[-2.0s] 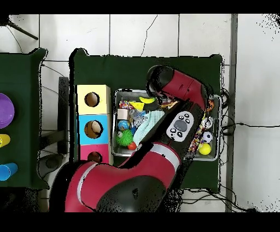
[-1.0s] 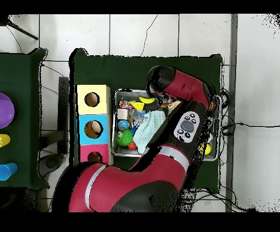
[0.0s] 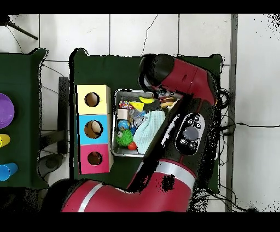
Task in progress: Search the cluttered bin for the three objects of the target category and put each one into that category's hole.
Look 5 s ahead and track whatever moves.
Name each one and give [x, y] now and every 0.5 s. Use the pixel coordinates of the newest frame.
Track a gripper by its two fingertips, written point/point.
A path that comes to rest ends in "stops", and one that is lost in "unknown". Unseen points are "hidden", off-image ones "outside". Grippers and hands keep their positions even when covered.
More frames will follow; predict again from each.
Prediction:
gripper: [163, 88]/[164, 97] [166, 84]/[168, 93] [162, 97]/[164, 105] [163, 104]/[165, 112] [164, 102]/[166, 110] [163, 105]/[165, 113] [166, 107]/[169, 114] [169, 107]/[171, 113] [169, 109]/[169, 109] stops

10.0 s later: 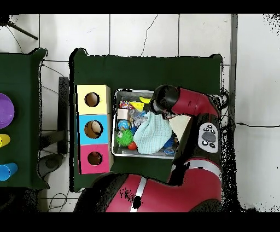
gripper: [169, 111]/[169, 111] [169, 109]/[169, 109] [169, 108]/[169, 108] [168, 108]/[168, 108] [168, 105]/[170, 113] [168, 105]/[170, 112] [167, 103]/[169, 111] [161, 100]/[164, 108] [160, 92]/[163, 100] [157, 84]/[160, 92] [160, 87]/[164, 94]

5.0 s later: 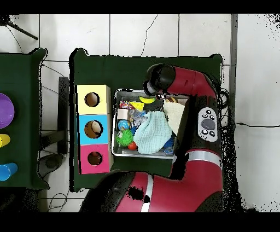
gripper: [160, 87]/[164, 94] [161, 92]/[166, 99] [157, 86]/[162, 93] [159, 82]/[166, 89] [163, 89]/[171, 93] [151, 93]/[159, 96] [143, 96]/[152, 98] [150, 101]/[158, 102] [158, 104]/[166, 106] [159, 104]/[168, 105] [158, 102]/[166, 103]

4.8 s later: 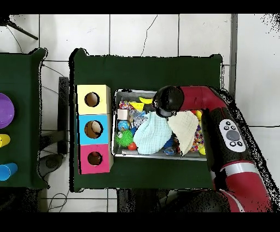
gripper: [160, 103]/[168, 105] [158, 100]/[165, 101] [159, 97]/[167, 98] [160, 97]/[168, 97] [163, 94]/[171, 95] [163, 94]/[171, 95] [163, 94]/[171, 95] [167, 93]/[176, 93] [171, 90]/[180, 91] [170, 91]/[179, 92] [168, 88]/[176, 89]

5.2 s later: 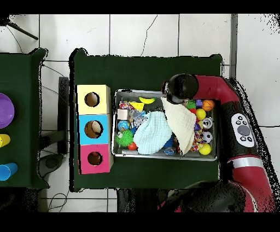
gripper: [167, 89]/[175, 89] [166, 89]/[175, 90] [167, 89]/[175, 90] [166, 94]/[174, 95] [167, 101]/[175, 101] [171, 102]/[179, 102] [171, 103]/[179, 102] [171, 95]/[179, 95] [171, 95]/[179, 95] [177, 95]/[180, 96] [179, 96]/[179, 96]

